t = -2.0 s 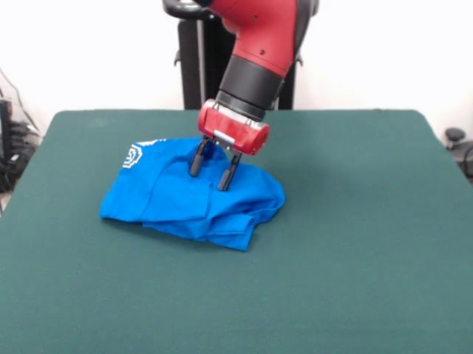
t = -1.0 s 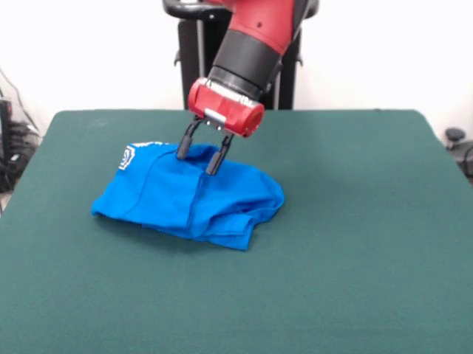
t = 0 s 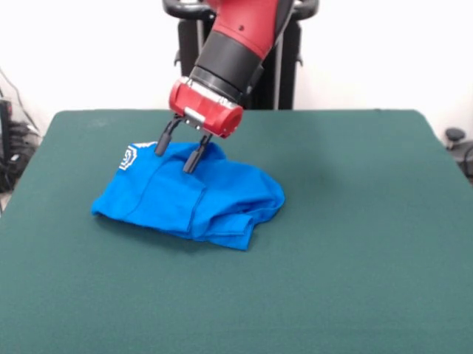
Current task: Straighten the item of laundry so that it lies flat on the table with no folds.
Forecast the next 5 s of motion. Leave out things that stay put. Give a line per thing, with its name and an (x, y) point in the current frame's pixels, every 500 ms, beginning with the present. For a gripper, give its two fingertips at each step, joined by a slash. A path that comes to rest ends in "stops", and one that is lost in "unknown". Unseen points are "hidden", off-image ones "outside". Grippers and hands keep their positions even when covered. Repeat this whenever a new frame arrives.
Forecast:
gripper: (184, 171)/(164, 158) (176, 178)/(156, 165) (175, 178)/(155, 166) (176, 180)/(156, 169) (175, 179)/(154, 168) (177, 182)/(157, 171) (179, 186)/(159, 175) (182, 192)/(163, 181) (177, 190)/(177, 190) (180, 196)/(180, 196) (196, 202)/(177, 193)

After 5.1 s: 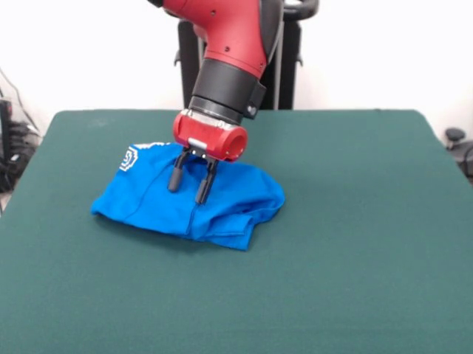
blue printed T-shirt: (188, 195) (189, 195) (190, 195) (190, 195) (191, 193) (194, 188) (192, 175) (214, 150) (257, 133) (210, 87) (108, 68)
gripper: (196, 202)/(177, 193) (196, 204)/(177, 194) (193, 202)/(184, 198) (189, 201)/(189, 201) (182, 184)/(182, 184) (175, 133)/(175, 133) (164, 92)/(164, 92) (218, 41)/(218, 41) outside outside outside

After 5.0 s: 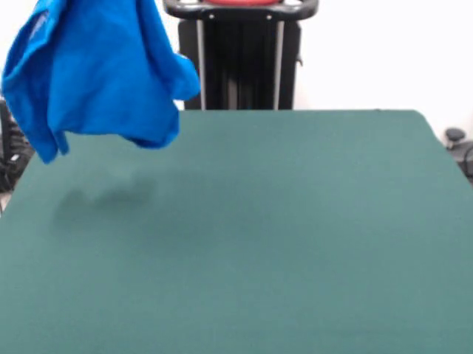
blue printed T-shirt: (102, 66) (159, 83) (121, 115) (149, 113) (220, 53) (209, 52) (154, 102) (170, 119) (188, 138) (173, 160) (150, 191)
gripper: outside outside outside outside outside outside (130, 25)/(130, 25) (170, 65)/(170, 65) (209, 100)/(209, 100) (152, 101)/(152, 101) (68, 160)/(68, 160)

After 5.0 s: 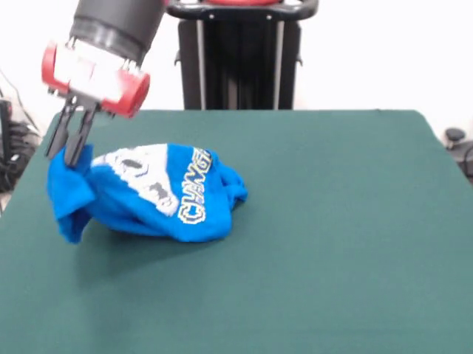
blue printed T-shirt: (150, 191) (143, 209) (143, 209) (126, 227) (123, 230) stops
gripper: (68, 161)/(68, 161) (63, 185)/(63, 185) (68, 177)/(52, 168) (74, 123)/(48, 106) (86, 116)/(64, 105) (148, 157)/(124, 150) (202, 167)/(176, 162) (226, 170)/(199, 165) (226, 187)/(198, 181) (214, 205)/(187, 197) (200, 223)/(174, 214)

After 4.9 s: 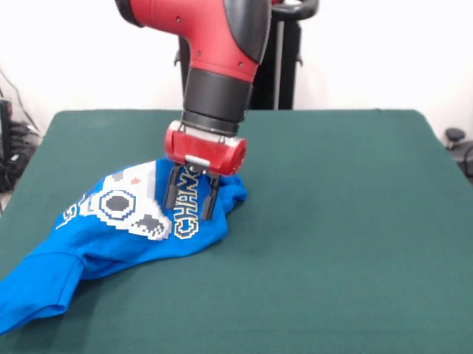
blue printed T-shirt: (123, 231) (123, 233) (126, 238) (138, 240) (184, 240) (254, 237) (293, 243) (319, 241) (356, 239) (375, 241) (375, 241)
gripper: (204, 218)/(177, 209) (198, 237)/(173, 229) (206, 236)/(194, 232) (216, 217)/(216, 217) (268, 172)/(268, 172) (347, 152)/(347, 152) (386, 170)/(386, 170) (410, 187)/(410, 187) (460, 187)/(460, 187) outside/(460, 167) (406, 161)/(379, 151)

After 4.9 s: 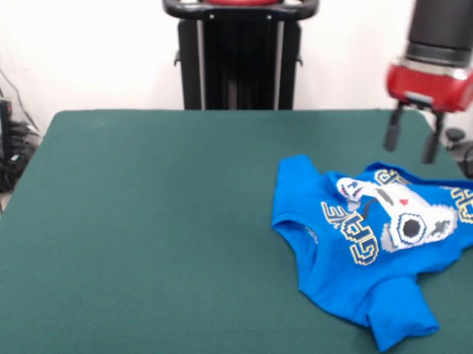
gripper: (426, 163)/(398, 153) (337, 161)/(311, 151) (261, 169)/(240, 158) (253, 181)/(234, 170) (277, 182)/(258, 172) (305, 172)/(285, 163) (300, 177)/(282, 168) (289, 185)/(271, 177) (280, 182)/(272, 178) (275, 178)/(275, 178) (264, 170)/(264, 170)

